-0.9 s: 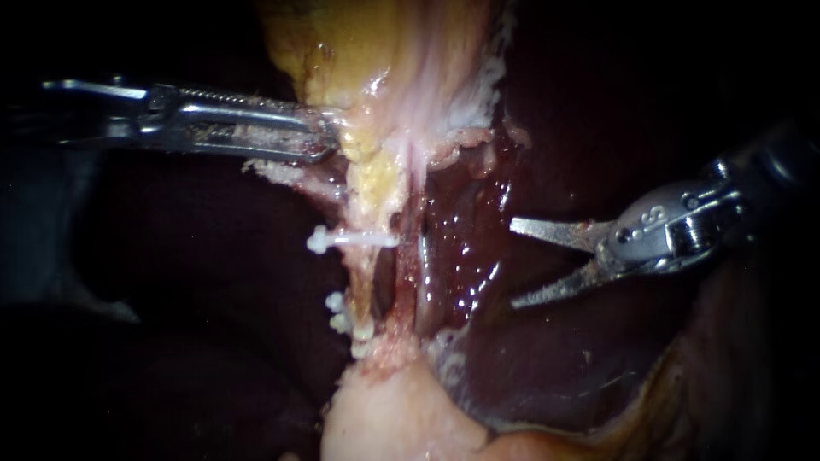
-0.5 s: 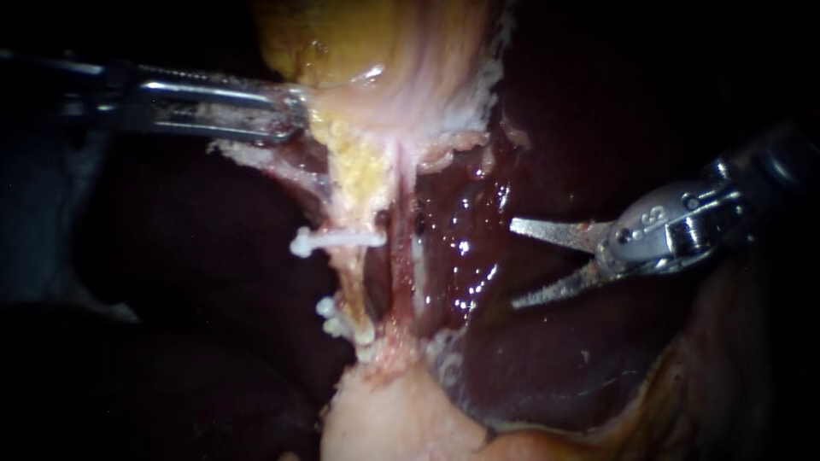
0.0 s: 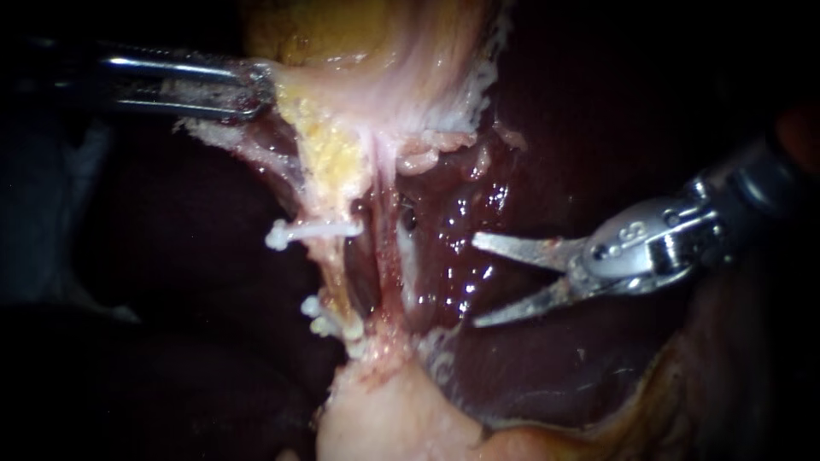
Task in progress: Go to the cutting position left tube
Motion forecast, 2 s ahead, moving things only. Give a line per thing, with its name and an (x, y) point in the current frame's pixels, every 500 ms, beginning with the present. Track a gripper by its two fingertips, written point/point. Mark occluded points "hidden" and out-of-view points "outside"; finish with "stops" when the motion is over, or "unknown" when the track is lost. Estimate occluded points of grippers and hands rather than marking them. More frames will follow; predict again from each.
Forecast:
right gripper: (473, 239)/(474, 323) (392, 265)/(391, 344) (366, 251)/(355, 323) (331, 249)/(312, 317) (271, 256)/(266, 325)

